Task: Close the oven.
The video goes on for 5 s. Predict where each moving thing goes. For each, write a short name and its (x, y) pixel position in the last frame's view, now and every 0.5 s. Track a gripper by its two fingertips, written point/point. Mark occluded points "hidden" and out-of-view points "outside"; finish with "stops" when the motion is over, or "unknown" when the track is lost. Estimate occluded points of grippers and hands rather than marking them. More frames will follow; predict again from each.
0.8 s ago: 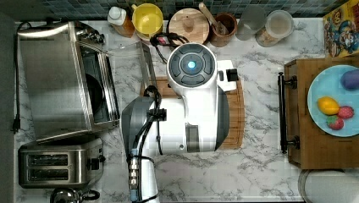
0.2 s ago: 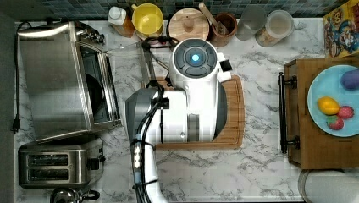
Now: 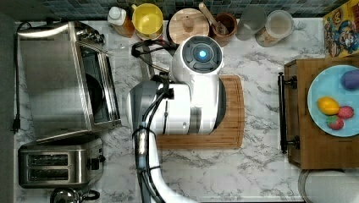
gripper: (181, 86)/(176, 85) (165, 86)/(160, 86) (180, 86)/(176, 85) (196, 79)/(193, 78) (183, 75)/(179, 74) (166, 83)/(163, 83) (165, 84)/(162, 84) (160, 83)/(157, 83) (156, 84)/(153, 83) (156, 83)/(153, 83) (153, 82)/(149, 82)

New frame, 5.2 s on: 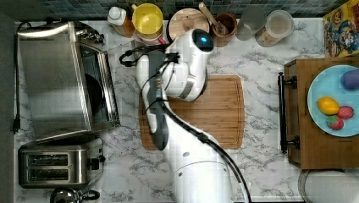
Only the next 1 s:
glass toaster oven door: (128, 84) (124, 84) (111, 85)
gripper: (151, 81)/(147, 81) (147, 78)/(142, 79) (131, 78)/(127, 80)

